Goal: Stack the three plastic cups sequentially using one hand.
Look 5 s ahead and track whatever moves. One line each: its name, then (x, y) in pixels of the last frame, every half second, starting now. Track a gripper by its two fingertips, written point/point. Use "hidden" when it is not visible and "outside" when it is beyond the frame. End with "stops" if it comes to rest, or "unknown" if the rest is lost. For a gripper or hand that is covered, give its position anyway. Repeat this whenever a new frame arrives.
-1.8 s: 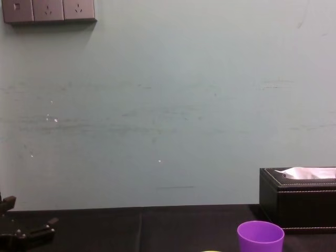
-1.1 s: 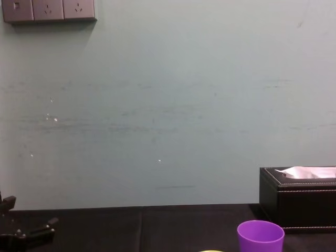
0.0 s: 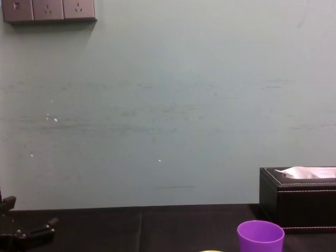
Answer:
blue plastic cup: hidden hidden hidden (313, 244) (288, 182) (262, 172) (258, 183) (260, 193) (260, 202) (259, 212) (259, 216)
right gripper: outside outside outside outside (267, 184)/(289, 171) (243, 173)/(264, 162) (240, 185)/(260, 173) (242, 195)/(262, 183) (242, 205)/(262, 193) (242, 215)/(262, 202) (242, 221)/(261, 207)

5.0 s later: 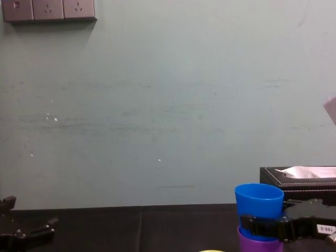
blue plastic cup: (259, 216) (259, 230) (260, 233) (260, 236) (261, 238) stops
right gripper: (242, 221)/(261, 207) (240, 223)/(267, 204) (261, 230)/(289, 215) (283, 238)/(311, 226) (304, 245)/(333, 236) outside outside outside outside outside outside

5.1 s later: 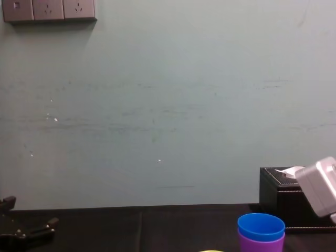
yellow plastic cup: (212, 251) (212, 251) (212, 251) (211, 250) (211, 249) (223, 229) (258, 182) (268, 182) (266, 190) (263, 197) (262, 203)
right gripper: outside outside outside outside outside (198, 241)/(227, 226) (234, 180)/(259, 170) (244, 181)/(268, 171) (242, 188)/(266, 178) (240, 195)/(264, 185) (238, 202)/(262, 191)

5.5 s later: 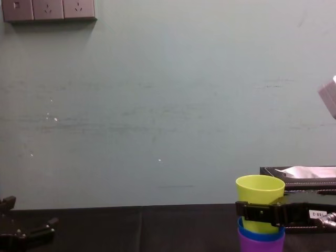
yellow plastic cup: (260, 208) (261, 233) stops
right gripper: (237, 208)/(260, 196) (234, 209)/(271, 194) (246, 178)/(286, 170) (275, 208)/(311, 197) (304, 238)/(335, 224) stops

